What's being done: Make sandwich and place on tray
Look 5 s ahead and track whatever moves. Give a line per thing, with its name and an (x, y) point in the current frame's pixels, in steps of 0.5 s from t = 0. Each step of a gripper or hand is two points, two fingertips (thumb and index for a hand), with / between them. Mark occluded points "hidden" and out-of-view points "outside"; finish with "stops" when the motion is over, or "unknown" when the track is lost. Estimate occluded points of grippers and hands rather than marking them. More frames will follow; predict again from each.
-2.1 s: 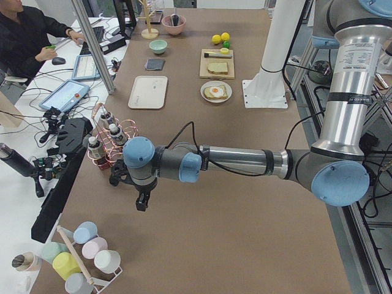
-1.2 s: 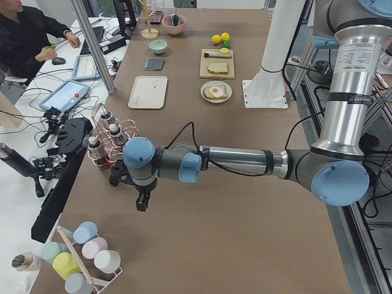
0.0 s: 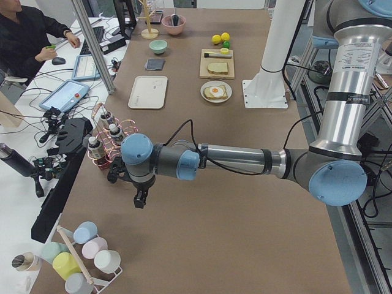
robot's left gripper: (143, 202)/(150, 181) (144, 203)/(151, 181) (144, 202)/(151, 181) (142, 199)/(150, 178) (140, 195)/(148, 174) (138, 193)/(147, 172) (138, 190)/(147, 169) (140, 192)/(149, 171) (141, 178)/(147, 158) (152, 145)/(157, 128) (170, 108)/(174, 94)
robot's right gripper: (194, 3)/outside (194, 3)/outside (193, 3)/outside (193, 3)/outside (194, 3)/outside (195, 3)/outside (195, 4)/outside (193, 2)/outside (190, 1)/outside (188, 1)/outside (188, 6)/(187, 4)

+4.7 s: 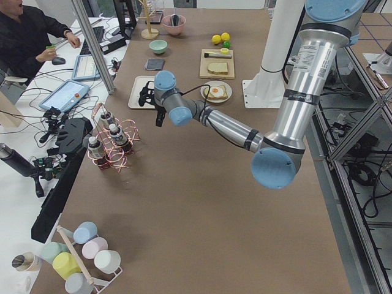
human hand on the left: (53, 48)/(56, 51) (53, 48)/(56, 51) (53, 48)/(56, 51) (53, 48)/(56, 51) (53, 48)/(56, 51) (53, 48)/(56, 51) (53, 48)/(56, 51) (60, 41)/(64, 45) (68, 34)/(72, 37) stops
robot's left gripper: (159, 126)/(164, 111) (175, 101)/(179, 87) (179, 100)/(182, 85) (179, 103)/(182, 88) (179, 104)/(181, 90) stops
robot's right gripper: (188, 2)/outside (189, 14)/(188, 12) (190, 36)/(190, 34) (199, 56)/(198, 53) (205, 61)/(204, 59) (211, 62)/(210, 60) (215, 62)/(214, 60) (218, 64)/(217, 62) (218, 64)/(217, 63) (217, 64)/(217, 64) (216, 60)/(216, 60)

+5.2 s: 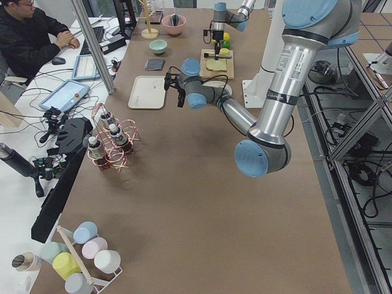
plain bread slice: (216, 65) (215, 72) (215, 80) (214, 84) (214, 86) stops
human hand on the left: (69, 32)/(73, 36) (68, 31)/(73, 35) (67, 30)/(73, 34) (68, 33)/(74, 36) (72, 38)/(77, 41) stops
robot's left gripper: (179, 106)/(181, 92) (178, 107)/(180, 93) (178, 108)/(180, 94) (177, 108)/(180, 94) (177, 108)/(180, 94) (178, 107)/(180, 93) (182, 102)/(183, 88) (195, 98)/(196, 84) (210, 98)/(210, 89) (213, 100)/(213, 95) (212, 104)/(213, 99)
robot's right gripper: (216, 60)/(216, 60) (214, 67)/(214, 67) (213, 77)/(213, 77) (214, 82)/(214, 82) (215, 83)/(215, 83) (209, 78)/(209, 75) (195, 62)/(196, 60) (185, 48)/(187, 46) (180, 43)/(183, 41) stops

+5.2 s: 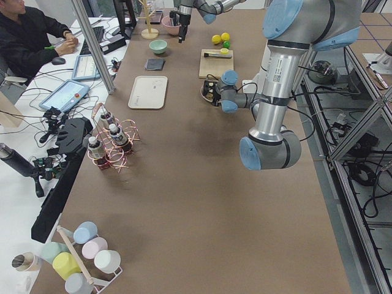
plain bread slice: (215, 88) (215, 88) (215, 87) (214, 86) (208, 84) (188, 83) (171, 82) (155, 80) (150, 82) (146, 83) (143, 85)
round white plate: (216, 92) (216, 91) (217, 91) (215, 90) (209, 87) (189, 85) (172, 84) (156, 83) (152, 85) (148, 86) (144, 89)
bread slice with fried egg: (216, 92) (216, 91) (216, 91) (215, 90) (209, 88) (189, 86) (172, 85) (156, 84) (152, 85) (147, 87) (144, 89)
robot's left gripper: (213, 104)/(213, 99) (214, 105)/(215, 101) (215, 103)/(215, 102) (215, 100)/(215, 100) (203, 97)/(203, 97) (184, 95)/(184, 94) (166, 92)/(166, 91) (154, 94)/(154, 94) (149, 96)/(149, 96) stops

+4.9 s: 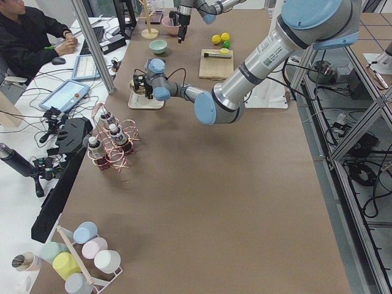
robot's left gripper: (147, 98)/(147, 97) (149, 101)/(148, 100) (150, 99)/(150, 99) (151, 98)/(151, 97) (150, 99)/(150, 99) (150, 101)/(150, 100) (150, 103)/(149, 95) (148, 101)/(146, 87) (147, 105)/(147, 90) (134, 131)/(141, 117) (131, 182)/(140, 163)
robot's right gripper: (180, 44)/(183, 41) (179, 44)/(182, 41) (179, 44)/(182, 41) (178, 43)/(181, 40) (178, 43)/(181, 40) (178, 43)/(180, 40) (177, 43)/(180, 40) (176, 39)/(179, 37) (175, 32)/(178, 28) (178, 21)/(179, 14) (185, 9)/(185, 4)

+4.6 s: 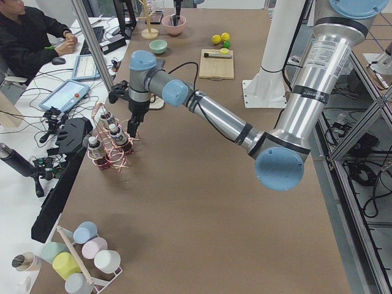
human hand on the right: (73, 43)/(77, 46) (73, 43)/(76, 45) (73, 43)/(76, 45) (73, 42)/(76, 45) (73, 42)/(76, 45) (73, 42)/(76, 45) (73, 42)/(76, 45) (73, 42)/(76, 45) (73, 42)/(76, 44) (73, 42)/(77, 44) (76, 36)/(81, 37)
robot's left gripper: (133, 137)/(141, 123) (132, 187)/(142, 167) (147, 213)/(155, 191) (149, 214)/(157, 192) (148, 212)/(156, 190) (145, 206)/(154, 185) (142, 201)/(152, 180) stops
robot's right gripper: (179, 19)/(180, 12) (186, 9)/(185, 3) (188, 6)/(188, 1) (187, 6)/(188, 1) (187, 5)/(187, 0) (188, 5)/(189, 0) (190, 5)/(190, 0) stops

